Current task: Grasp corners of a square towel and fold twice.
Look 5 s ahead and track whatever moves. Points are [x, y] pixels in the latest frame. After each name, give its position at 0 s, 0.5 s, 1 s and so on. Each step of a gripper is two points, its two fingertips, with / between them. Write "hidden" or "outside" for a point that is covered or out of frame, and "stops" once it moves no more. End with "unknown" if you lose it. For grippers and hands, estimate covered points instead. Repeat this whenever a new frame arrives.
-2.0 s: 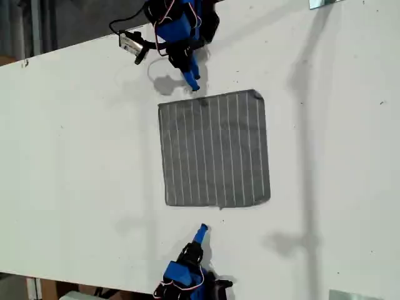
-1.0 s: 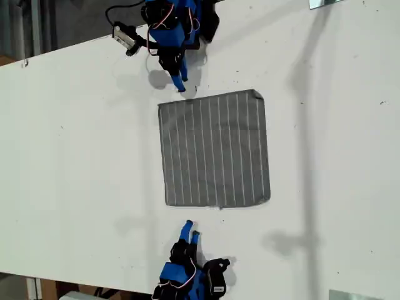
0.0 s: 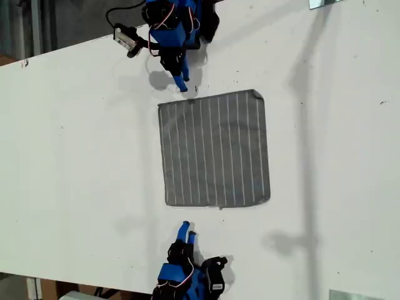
robot's left gripper: [192, 230]/[189, 224] [196, 228]/[193, 221] [196, 228]/[193, 221] [196, 228]/[193, 221] [196, 228]/[193, 221] [198, 229]/[196, 221] [205, 231]/[203, 223] [231, 218]/[234, 207] [258, 203]/[264, 191] [266, 194]/[272, 184] [266, 193]/[266, 193]
robot's right gripper: [185, 82]/[188, 74] [187, 87]/[188, 77] [226, 84]/[221, 69] [258, 85]/[251, 70] [249, 91]/[241, 73] [248, 93]/[245, 85] [250, 99]/[250, 99] stops

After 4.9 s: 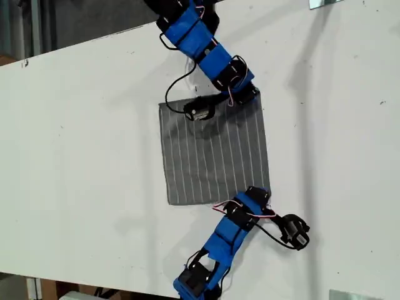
gray striped towel: [215, 149] [212, 151] [201, 152] [192, 152] [185, 152] [181, 153] [184, 151] [184, 149] [185, 149] [186, 149] [187, 155]
robot's left gripper: [267, 192]/[267, 191] [260, 200]/[260, 199] [231, 198]/[231, 198] [195, 202]/[195, 202] [177, 207]/[177, 206] [169, 205]/[169, 205] [183, 204]/[183, 204] [187, 205]/[187, 205] [186, 208]/[189, 196] [183, 213]/[184, 201] [186, 214]/[187, 203]
robot's right gripper: [251, 99]/[251, 99] [247, 98]/[246, 98] [221, 108]/[221, 107] [185, 107]/[185, 106] [168, 104]/[168, 103] [166, 104]/[166, 104] [182, 97]/[182, 97] [190, 96]/[189, 93] [189, 94]/[188, 78] [181, 91]/[179, 72] [184, 105]/[181, 89]

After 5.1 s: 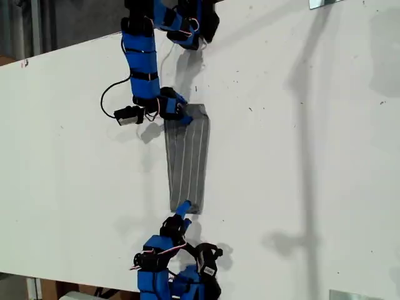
gray striped towel: [187, 156] [183, 144] [181, 137] [180, 131] [179, 138] [179, 147] [179, 157] [183, 160] [189, 162] stops
robot's left gripper: [187, 214]/[188, 203] [189, 217]/[190, 206] [190, 222]/[190, 210] [186, 235]/[183, 225] [185, 234]/[181, 225] stops
robot's right gripper: [184, 108]/[181, 96] [182, 104]/[182, 103] [174, 89]/[174, 88] [168, 93]/[168, 92] [167, 129]/[167, 128] [167, 152]/[167, 151] [168, 160]/[167, 160] [165, 170]/[159, 162] [150, 150]/[143, 135] [178, 98]/[178, 94] [184, 83]/[186, 78]

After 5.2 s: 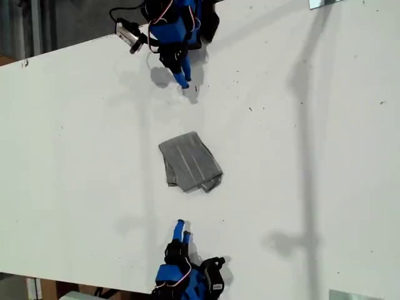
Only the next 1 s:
robot's left gripper: [187, 230]/[185, 222] [196, 229]/[199, 223] [196, 229]/[198, 224]

